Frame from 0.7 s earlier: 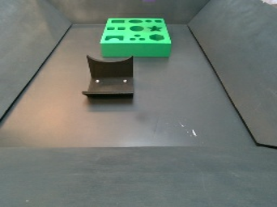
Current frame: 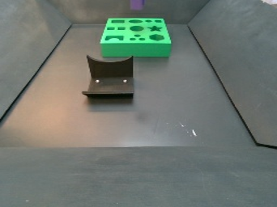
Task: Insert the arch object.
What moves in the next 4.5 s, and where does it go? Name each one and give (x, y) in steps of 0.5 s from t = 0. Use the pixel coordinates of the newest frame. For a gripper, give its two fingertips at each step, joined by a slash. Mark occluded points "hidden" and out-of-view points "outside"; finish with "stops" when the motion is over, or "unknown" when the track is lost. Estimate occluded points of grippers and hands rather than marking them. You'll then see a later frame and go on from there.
purple arch peg: (137, 4) (130, 6) (123, 7) (117, 10) (111, 12) (111, 15) (113, 17) (117, 19) (115, 23) (113, 25)
robot gripper: outside outside outside outside outside outside outside (116, 8)/(117, 6) (115, 16)/(115, 13) (113, 19)/(113, 17)

